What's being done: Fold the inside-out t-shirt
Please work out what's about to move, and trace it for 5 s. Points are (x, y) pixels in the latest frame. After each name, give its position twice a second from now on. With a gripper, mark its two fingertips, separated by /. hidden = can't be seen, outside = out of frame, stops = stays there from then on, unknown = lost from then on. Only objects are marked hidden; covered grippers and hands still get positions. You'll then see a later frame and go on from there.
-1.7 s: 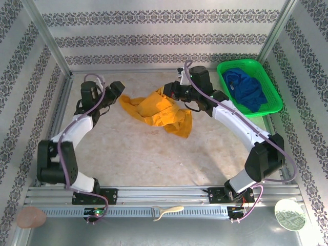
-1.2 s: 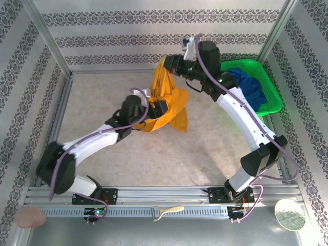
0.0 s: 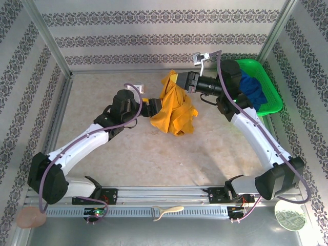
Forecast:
orange t-shirt: (174, 107) (172, 116) (170, 117) (167, 115) (163, 113) (163, 82) (165, 80) (166, 103) (167, 117) (167, 120) (168, 120)
robot's left gripper: (148, 100)/(160, 101) (154, 98)/(166, 100) (158, 92)/(158, 92) (156, 85)/(156, 85) (156, 84)/(156, 84) (150, 47)/(150, 47) (155, 70)/(155, 70) (154, 60)/(154, 60) (147, 104)/(151, 99) (152, 112)/(161, 110) (149, 115)/(159, 111)
robot's right gripper: (171, 77)/(171, 77) (168, 86)/(168, 86) (180, 94)/(180, 94) (181, 93)/(186, 94) (170, 113)/(181, 108) (165, 66)/(166, 66) (168, 90)/(169, 90) (178, 76)/(178, 75) (171, 107)/(171, 107) (169, 106)/(170, 106) (167, 106)/(167, 106)

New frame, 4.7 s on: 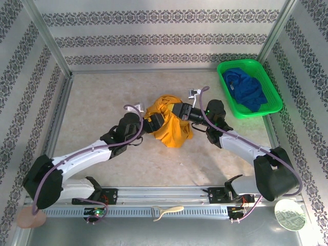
robot's left gripper: (152, 119)/(163, 116) (153, 108)/(160, 105) (160, 101)/(160, 101) (158, 102)/(158, 102) (158, 103)/(158, 103) (153, 102)/(153, 102) (149, 99)/(149, 96) (144, 102)/(149, 103) (149, 115)/(160, 118) (157, 110)/(168, 115) (167, 113)/(167, 113)
robot's right gripper: (168, 106)/(168, 106) (168, 106)/(168, 106) (174, 104)/(176, 106) (188, 108)/(194, 109) (163, 114)/(173, 109) (170, 105)/(170, 105) (166, 105)/(166, 105) (171, 100)/(171, 100) (172, 101)/(172, 101) (171, 106)/(171, 106) (183, 108)/(183, 108)

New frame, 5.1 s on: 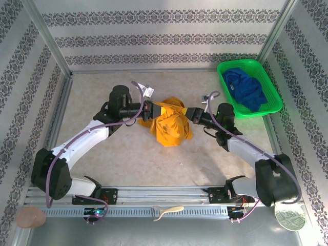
robot's left gripper: (166, 109)/(166, 109) (163, 109)/(164, 109) (163, 109)/(163, 109) (156, 111)/(156, 111) (145, 111)/(147, 111) (149, 108)/(156, 112) (157, 113)/(165, 117) (168, 108)/(168, 108) (156, 99)/(156, 99) (153, 100)/(153, 100) (147, 101)/(147, 101)
robot's right gripper: (183, 110)/(183, 110) (185, 110)/(191, 110) (173, 112)/(180, 113) (170, 105)/(170, 105) (175, 102)/(175, 102) (173, 106)/(173, 106) (173, 106)/(173, 106) (174, 107)/(174, 107) (181, 105)/(184, 108) (161, 116)/(170, 114) (167, 115)/(167, 114)

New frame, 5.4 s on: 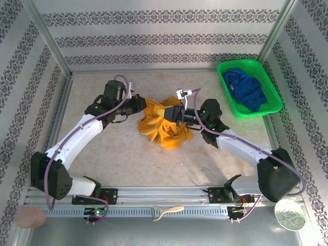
orange t-shirt: (165, 124) (166, 125) (166, 125) (165, 122) (164, 121) (170, 99) (177, 94) (178, 120) (178, 118) (179, 118) (181, 106)
robot's left gripper: (146, 103)/(146, 103) (140, 107)/(147, 105) (161, 104)/(166, 103) (167, 98)/(167, 98) (166, 90)/(166, 90) (149, 76)/(149, 76) (125, 15)/(125, 15) (135, 61)/(142, 55) (154, 124)/(164, 124) (173, 133)/(183, 137) (153, 115)/(153, 115)
robot's right gripper: (158, 111)/(158, 111) (164, 109)/(164, 109) (164, 110)/(164, 110) (167, 113)/(169, 113) (162, 117)/(167, 115) (181, 89)/(182, 89) (192, 48)/(192, 48) (177, 75)/(177, 75) (182, 65)/(182, 66) (184, 68)/(184, 68) (216, 60)/(216, 60)

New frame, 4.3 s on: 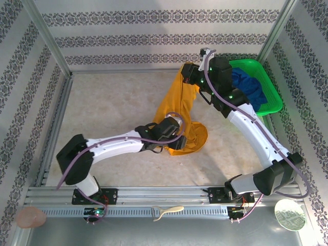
orange t-shirt: (178, 118) (180, 114) (178, 101) (169, 111) (194, 108) (199, 108) (198, 108) (191, 104) (183, 111) (174, 126) (172, 128)
robot's left gripper: (171, 136)/(183, 141) (173, 132)/(173, 132) (120, 94)/(120, 94) (107, 79)/(112, 76) (141, 110)/(151, 110) (181, 126)/(192, 131) (191, 118)/(204, 123) (180, 103)/(180, 103) (173, 97)/(173, 97) (171, 111)/(171, 111) (173, 109)/(173, 109)
robot's right gripper: (183, 66)/(184, 66) (196, 64)/(196, 64) (215, 73)/(215, 73) (204, 101)/(204, 101) (204, 62)/(205, 62) (201, 63)/(201, 63) (200, 64)/(200, 64) (214, 59)/(215, 59) (204, 80)/(209, 85) (185, 128)/(193, 128) (181, 139)/(182, 139)

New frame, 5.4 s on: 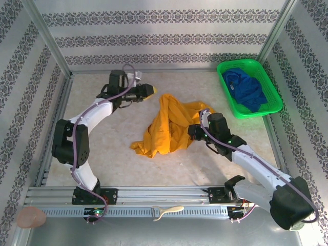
robot's left gripper: (153, 94)/(156, 92) (158, 111)/(166, 111) (163, 123)/(172, 126) (153, 118)/(153, 118) (164, 118)/(164, 118) (166, 118)/(166, 118) (167, 118)/(167, 119) (160, 110)/(160, 110) (154, 109)/(161, 107) (160, 130)/(170, 129) (166, 127)/(169, 127)
robot's right gripper: (188, 128)/(188, 128) (188, 130)/(188, 130) (189, 129)/(190, 129) (199, 128)/(199, 128) (188, 133)/(198, 133) (168, 125)/(179, 121) (171, 117)/(179, 116) (178, 121)/(178, 120) (177, 126)/(177, 126) (177, 125)/(177, 125) (181, 123)/(181, 123)

